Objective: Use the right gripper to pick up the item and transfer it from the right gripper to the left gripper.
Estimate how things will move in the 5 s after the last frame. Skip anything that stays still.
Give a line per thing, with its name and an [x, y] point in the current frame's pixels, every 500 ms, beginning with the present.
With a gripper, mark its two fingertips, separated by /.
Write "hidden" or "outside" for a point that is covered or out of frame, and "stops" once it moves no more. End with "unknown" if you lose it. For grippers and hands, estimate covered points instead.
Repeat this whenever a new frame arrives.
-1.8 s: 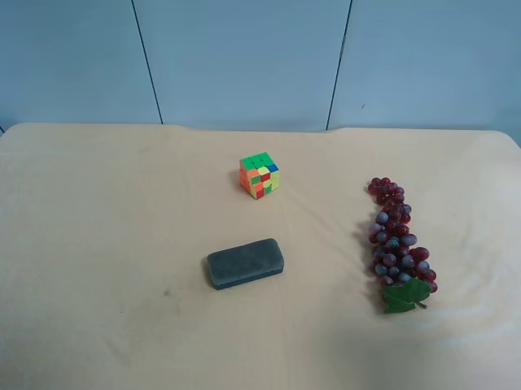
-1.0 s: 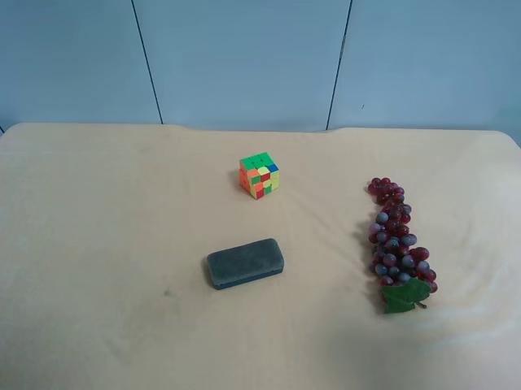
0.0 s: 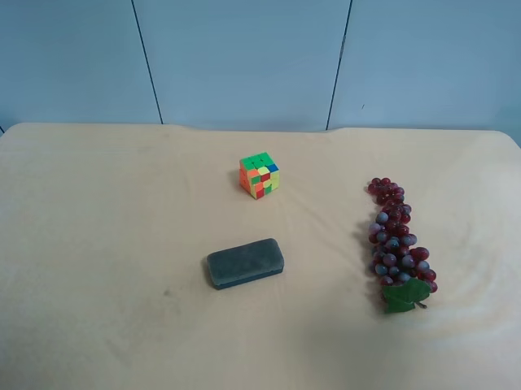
right gripper: outside outside [429, 171]/[505, 174] [388, 183]/[451, 190] [375, 198]/[431, 202] [361, 209]/[417, 209] [363, 213]/[414, 213] [369, 211]/[406, 208] [373, 208]/[401, 207] [382, 206]/[391, 206] [378, 203]/[386, 204]

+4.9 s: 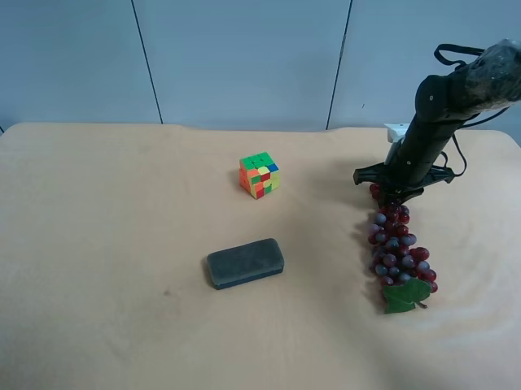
bunch of purple grapes with green leaf: [399, 248] [392, 243] [386, 239] [370, 225] [344, 201] [318, 176] [290, 163] [260, 168] [244, 172] [242, 173] [240, 172]
right gripper: [382, 206]/[390, 206] [365, 197]/[372, 199] [349, 188]/[354, 192] [332, 171]/[335, 175] [316, 144]/[317, 146] [299, 116]/[298, 117] [274, 104]/[273, 104] [238, 116]/[235, 115] [222, 119]/[219, 118] [219, 118]/[217, 117] [217, 114]/[215, 113]

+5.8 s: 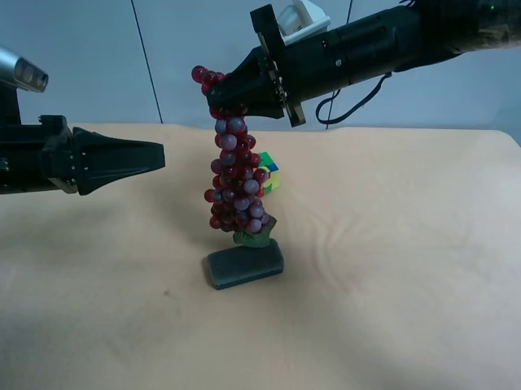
bunch of purple grapes with green leaf: [236, 167] [234, 162] [232, 157] [230, 154] [230, 153] [230, 152] [224, 152] [223, 162] [228, 172] stops
left gripper: [164, 156]/[160, 153] [195, 152]/[191, 149] [227, 148]/[221, 145] [247, 145]/[240, 142] [252, 143]/[244, 141] [256, 141]/[248, 140] [259, 140]/[251, 140] [258, 147]/[252, 146] [259, 145]/[252, 144] stops
right gripper: [210, 100]/[208, 98] [209, 95]/[206, 93] [208, 90]/[205, 88] [206, 85]/[202, 83] [202, 81]/[198, 78] [198, 77]/[194, 74] [195, 75]/[191, 71] [220, 98]/[179, 62] [235, 109]/[217, 97] [329, 112]/[320, 105] [423, 148]/[414, 138]

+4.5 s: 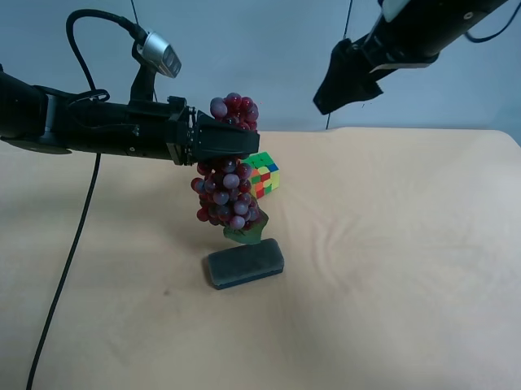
bunch of purple grapes with green leaf: [230, 172] [230, 172] [230, 172] [230, 173] [230, 173] [230, 173] [196, 161] [129, 186] [111, 195] [116, 209] [129, 221]
left gripper: [259, 142]/[252, 142] [259, 141]/[252, 141] [259, 141]/[252, 141] [259, 140]/[252, 140] [259, 140]/[252, 140] [259, 140]/[252, 140] [228, 129]/[222, 125] [163, 160]/[158, 151] [141, 173]/[139, 162] [147, 187]/[148, 176] [156, 190]/[157, 179]
right gripper: [325, 110]/[316, 104] [420, 146]/[411, 137] outside outside outside outside outside outside outside outside outside

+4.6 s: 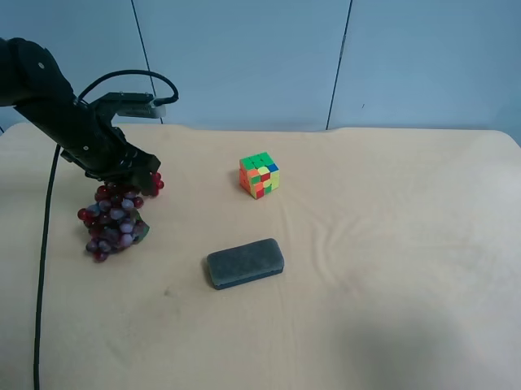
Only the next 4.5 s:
bunch of purple grapes with green leaf: [117, 214] [133, 224] [147, 231] [150, 231] [154, 230] stops
left gripper: [150, 192]/[151, 182] [159, 189]/[159, 177] [166, 187]/[164, 174] outside outside outside outside outside outside outside

